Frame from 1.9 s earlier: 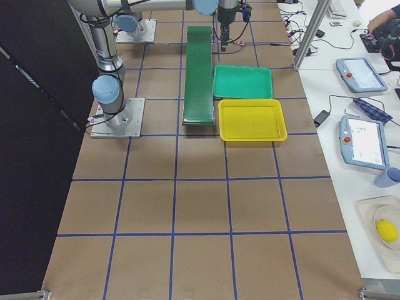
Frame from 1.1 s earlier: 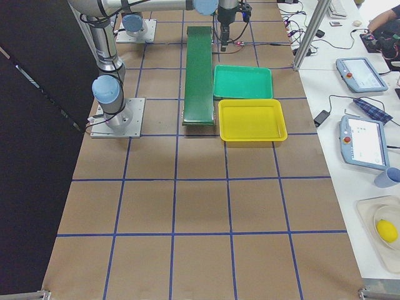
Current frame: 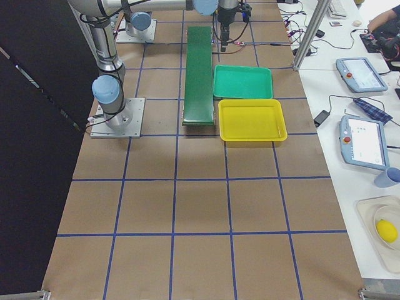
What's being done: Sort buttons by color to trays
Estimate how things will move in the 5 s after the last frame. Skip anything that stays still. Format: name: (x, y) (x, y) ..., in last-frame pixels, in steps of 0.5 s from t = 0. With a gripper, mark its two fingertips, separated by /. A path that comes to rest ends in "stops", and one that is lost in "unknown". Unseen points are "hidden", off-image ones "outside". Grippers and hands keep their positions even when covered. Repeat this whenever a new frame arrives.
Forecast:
orange cylinder with white lettering: hidden hidden hidden hidden hidden hidden (211, 20) (206, 26) (201, 33) (201, 34) (201, 36)
robot's left gripper: outside/(228, 2) (232, 3)/(228, 9) (231, 6)/(228, 12) (231, 9)/(228, 14) (231, 6)/(228, 11) (220, 11)/(218, 16) (205, 20)/(204, 27) (201, 25)/(200, 32) (204, 20)/(203, 27) (220, 5)/(218, 11) outside/(225, 1)

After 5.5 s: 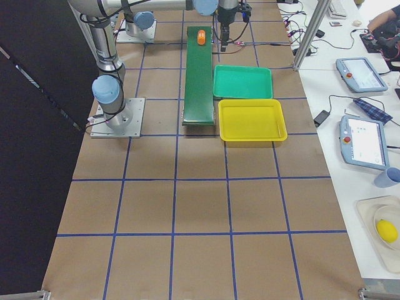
orange cylinder with white lettering: (201, 37) (201, 39) (201, 41) (201, 42) (201, 44) (201, 46) (201, 48) (201, 50) (201, 52) (201, 54) (201, 55)
robot's left gripper: (224, 1)/(219, 5) (223, 6)/(218, 9) (222, 4)/(219, 6) (218, 6)/(213, 7) (206, 23)/(199, 24) (205, 29)/(197, 30) (215, 11)/(205, 14) (225, 7)/(217, 9) (221, 12)/(214, 14) (222, 15)/(216, 18) (220, 15)/(217, 16)

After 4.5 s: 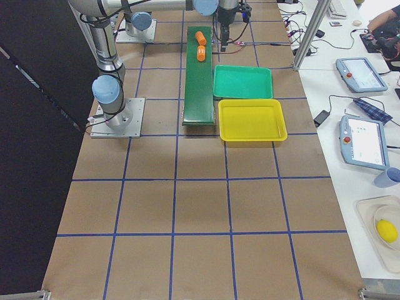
orange cylinder with white lettering: (201, 54) (201, 56) (201, 57) (201, 59) (201, 61) (201, 63) (201, 65) (201, 67) (201, 69) (201, 71) (201, 72)
plain orange cylinder: (201, 38) (201, 40) (201, 42) (201, 43) (201, 45) (201, 47) (201, 48) (201, 50) (201, 52) (201, 54) (201, 56)
yellow push button: hidden hidden (202, 23) (200, 28) (198, 34) (198, 35) (198, 37) (198, 39) (198, 41) (198, 42) (198, 44)
robot's left gripper: (222, 15)/(216, 18) (219, 14)/(217, 16) (209, 19)/(208, 22) (198, 29)/(197, 33) (207, 16)/(207, 23) (216, 3)/(214, 8) (217, 6)/(211, 10) stops

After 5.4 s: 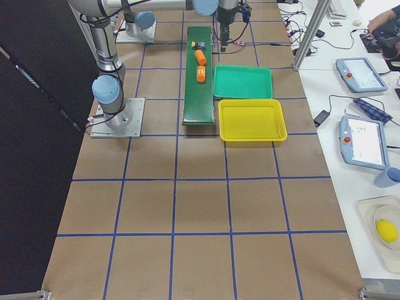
orange cylinder with white lettering: (201, 74) (201, 76) (201, 78) (201, 80) (201, 82) (201, 85) (201, 87) (201, 90) (201, 92) (201, 94) (201, 96)
plain orange cylinder: (201, 58) (201, 59) (201, 61) (201, 63) (201, 65) (201, 67) (201, 69) (201, 72) (201, 74) (201, 76) (201, 78)
yellow push button: (198, 46) (198, 47) (198, 48) (198, 50) (198, 52) (198, 54) (198, 56) (198, 58) (198, 61) (198, 63) (198, 65)
green push button: hidden hidden hidden hidden (205, 34) (204, 36) (203, 39) (202, 41) (201, 43) (201, 44) hidden
robot's left gripper: (215, 7)/(211, 10) (213, 12)/(208, 14) (212, 12)/(208, 15) (212, 13)/(209, 16) (206, 27)/(205, 33) (200, 35)/(200, 41) (207, 23)/(208, 29) (211, 3)/(210, 8) outside/(207, 3) (208, 1)/(206, 5) (208, 5)/(206, 8)
robot's right gripper: (222, 40)/(223, 51) (222, 39)/(223, 51) (222, 40)/(223, 51) (222, 39)/(223, 51) (222, 40)/(223, 51) (222, 40)/(223, 51) (222, 40)/(222, 52) (220, 41)/(220, 53) (217, 35)/(217, 46) (210, 47)/(210, 58) (204, 64)/(204, 75)

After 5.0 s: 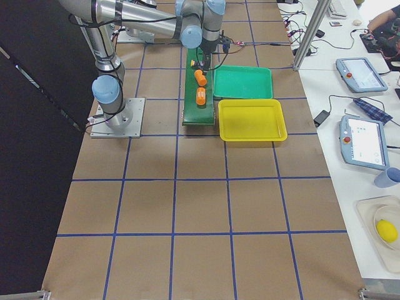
orange cylinder with white lettering: (201, 96) (201, 99) (201, 101) (201, 104) (201, 107) (201, 109) (201, 112) (201, 115) (201, 118) (201, 126) (201, 138)
plain orange cylinder: (201, 78) (201, 80) (201, 83) (201, 85) (201, 87) (201, 89) (201, 92) (201, 95) (201, 97) (201, 99) (201, 102)
yellow push button: (198, 64) (198, 67) (198, 69) (198, 71) (198, 73) (198, 75) (198, 78) (198, 80) (198, 82) (202, 84) (213, 85)
robot's left gripper: (208, 5)/(206, 8) (208, 1)/(207, 3) (210, 7)/(210, 9) (207, 24)/(207, 26) (203, 34)/(204, 37) (207, 20)/(207, 26) (205, 7)/(204, 13) (206, 5)/(203, 10) (207, 8)/(203, 12) (205, 10)/(203, 13) (207, 10)/(206, 12)
robot's right gripper: (204, 63)/(204, 74) (201, 69)/(201, 80) (200, 69)/(201, 80) (200, 69)/(201, 80) (200, 70)/(201, 81) (200, 70)/(201, 81) (201, 70)/(202, 81) (200, 72)/(200, 82) (198, 76)/(197, 87) (196, 80)/(196, 87) (202, 80)/(202, 84)

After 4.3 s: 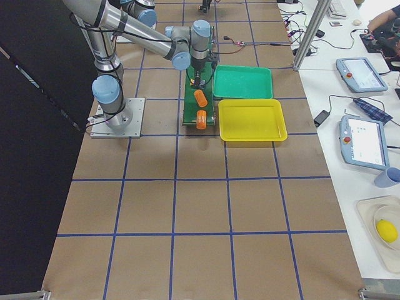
orange cylinder with white lettering: (201, 120) (201, 132) (201, 145) (201, 151) stops
plain orange cylinder: (201, 98) (201, 101) (201, 103) (201, 106) (201, 109) (201, 111) (202, 114) (204, 119) (210, 129) (215, 138) (217, 142)
yellow push button: (198, 83) (208, 84) (218, 86) (232, 100) (241, 116) stops
green push button: hidden hidden (201, 71) (201, 72) (201, 74) (201, 76) (201, 79) (201, 81) (201, 83) (201, 85) (210, 84)
yellow push button: (204, 9) (205, 13) (206, 18) (203, 27) (199, 34) hidden hidden hidden hidden hidden hidden
robot's left gripper: (206, 10)/(203, 14) (205, 8)/(204, 11) (210, 15)/(209, 18) (206, 27)/(205, 30) (203, 30)/(202, 35) (212, 8)/(211, 15) outside outside outside outside outside
robot's right gripper: (197, 78)/(196, 88) (197, 82)/(197, 86) (211, 80)/(211, 84) (233, 99)/(234, 103) (237, 105)/(239, 114) (227, 91)/(233, 104) (211, 82)/(224, 90) (203, 81)/(219, 84) (197, 85)/(213, 87) (196, 86)/(210, 87) (202, 87)/(208, 87)

